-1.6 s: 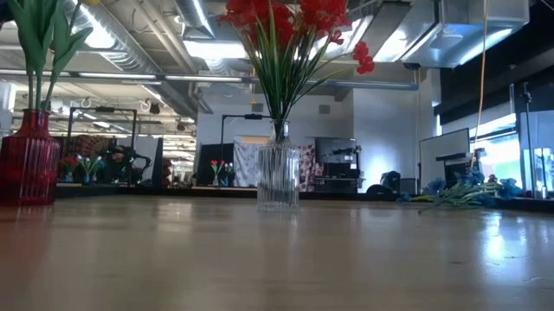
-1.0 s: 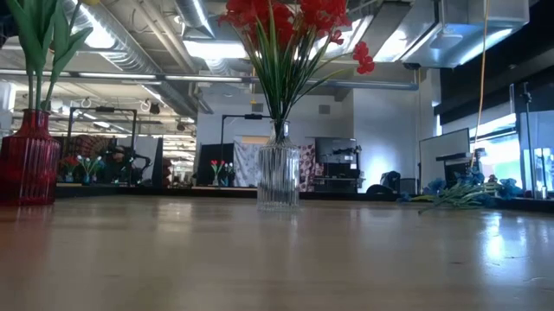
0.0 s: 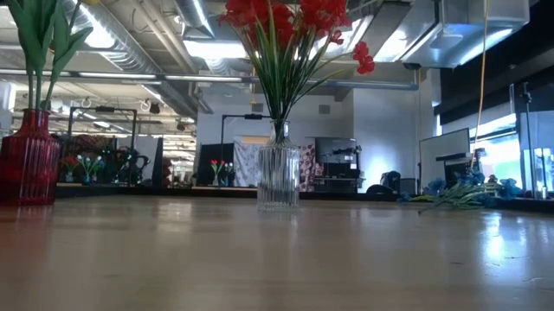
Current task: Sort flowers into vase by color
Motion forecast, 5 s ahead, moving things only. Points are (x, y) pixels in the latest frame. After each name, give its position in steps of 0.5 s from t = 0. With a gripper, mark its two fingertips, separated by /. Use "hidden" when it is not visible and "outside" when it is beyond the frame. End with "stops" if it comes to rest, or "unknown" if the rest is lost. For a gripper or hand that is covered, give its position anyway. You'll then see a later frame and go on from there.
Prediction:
blue flower bunch: (466, 193) (466, 193) (466, 193) (466, 193) (430, 137) hidden hidden hidden hidden hidden hidden
robot's right gripper: outside (436, 101)/(463, 102) (439, 167)/(469, 172) (438, 196)/(461, 201) (428, 159)/(431, 160) (397, 24)/(398, 24) outside outside outside outside outside

